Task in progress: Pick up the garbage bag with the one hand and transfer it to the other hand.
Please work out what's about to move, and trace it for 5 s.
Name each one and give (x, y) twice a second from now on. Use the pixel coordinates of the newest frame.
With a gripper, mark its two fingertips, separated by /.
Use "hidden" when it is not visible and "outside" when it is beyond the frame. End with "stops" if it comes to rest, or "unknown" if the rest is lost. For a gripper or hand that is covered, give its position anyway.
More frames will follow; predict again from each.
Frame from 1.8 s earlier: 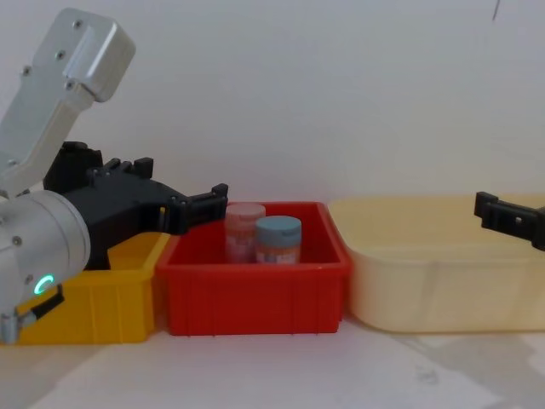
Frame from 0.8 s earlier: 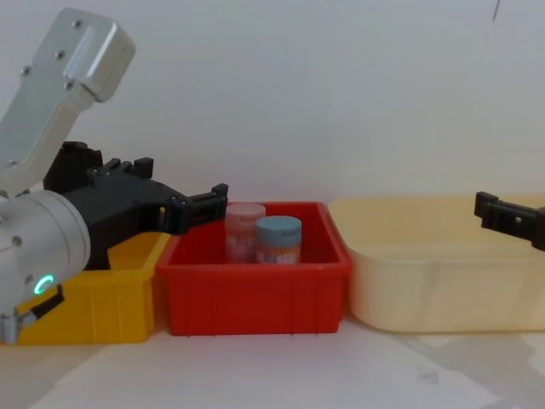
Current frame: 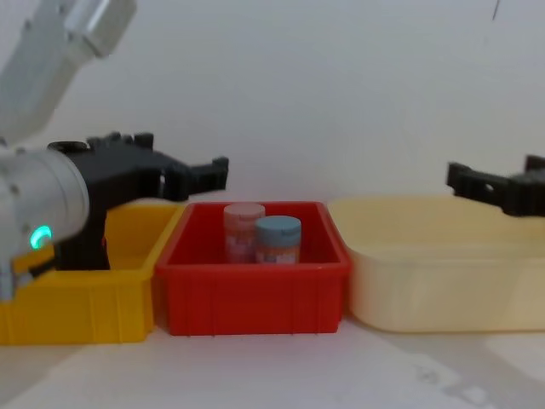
left gripper: (223, 173)/(147, 145) (134, 143)/(48, 122) (65, 152)/(21, 132) (19, 158)/(0, 144) (59, 161)/(5, 162) (78, 174)/(31, 174) (107, 173)/(57, 170) (125, 166)/(72, 164) (131, 164)/(78, 162) stops
right gripper: (451, 176)/(529, 167) (350, 115)/(425, 112) (285, 127)/(353, 124) (233, 138)/(295, 136) (232, 149)/(289, 145) (239, 162)/(300, 155) (246, 178)/(310, 169) (245, 195)/(307, 185) (241, 200)/(300, 191) (241, 216)/(299, 203) (239, 229)/(295, 212)

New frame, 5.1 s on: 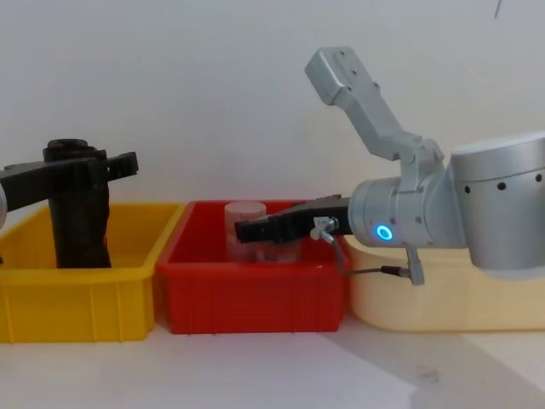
black garbage bag roll: (82, 228) (82, 228) (84, 228) (92, 228) (92, 228) (97, 217) (118, 167) (166, 120) (214, 73) (289, 73) (346, 73)
toothpick jar with blue lid: (278, 256) (275, 256) (272, 256) (272, 256) (273, 255) (273, 244) (284, 190) (340, 137) (397, 85) (442, 186) (464, 246)
left gripper: (134, 164)/(81, 162) (134, 164)/(81, 162) (130, 164)/(86, 162) (122, 164)/(100, 162) (122, 163)/(100, 162) (126, 152)/(104, 150) (146, 98)/(124, 95) (193, 49)/(172, 49) (240, 0)/(219, 3) (313, 0)/(292, 4) (370, 0)/(349, 3)
right gripper: (238, 231)/(295, 214) (242, 232)/(288, 218) (244, 233)/(284, 220) (244, 233)/(284, 220) (244, 232)/(284, 220) (245, 219)/(285, 208) (259, 158)/(299, 151) (318, 102)/(357, 98) (378, 47)/(416, 45) (428, 92)/(476, 89) (460, 124)/(519, 120)

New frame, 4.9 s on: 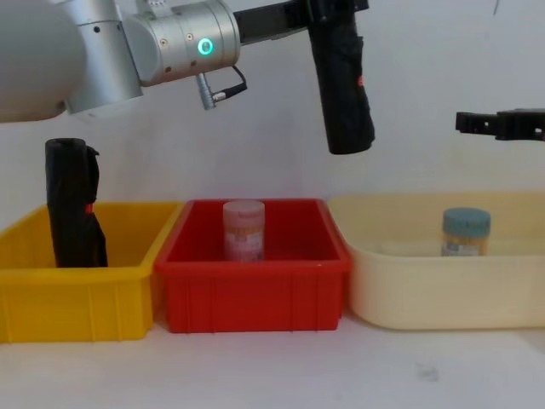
black garbage bag roll: (342, 73) (362, 72) (368, 71) (369, 71) (369, 71) (368, 72) (365, 72) (362, 73) (360, 73) (361, 73) (386, 74)
left gripper: (365, 0)/(345, 3) (387, 0)/(366, 2) (393, 0)/(372, 0) (394, 0)/(373, 0) (395, 0)/(374, 0) (395, 0)/(374, 0) (395, 0)/(374, 0) (395, 0)/(374, 0) (395, 0)/(374, 0) (398, 0)/(368, 3) (402, 0)/(358, 8)
right gripper: (459, 122)/(518, 118) (463, 130)/(525, 126) (439, 112)/(502, 110) (406, 103)/(463, 89) (374, 95)/(424, 68) (351, 92)/(395, 62) (333, 92)/(372, 66) (323, 93)/(356, 69) (324, 92)/(351, 71) (325, 92)/(352, 70) (351, 91)/(378, 70)

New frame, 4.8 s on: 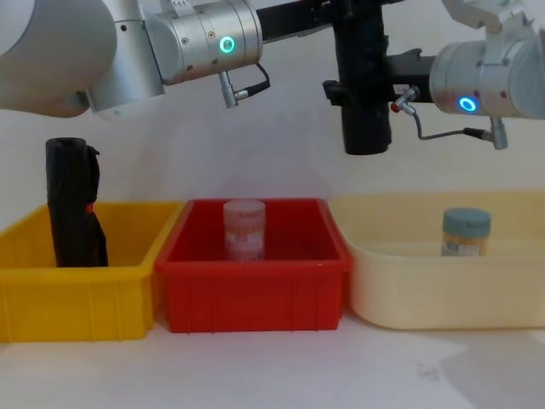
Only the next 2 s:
black garbage bag roll: (362, 72) (422, 77) (472, 107) (509, 175) (538, 230)
right gripper: (326, 91)/(353, 70) (387, 92)/(416, 71) (436, 95)/(470, 74) (466, 102)/(512, 81) (490, 108)/(543, 87)

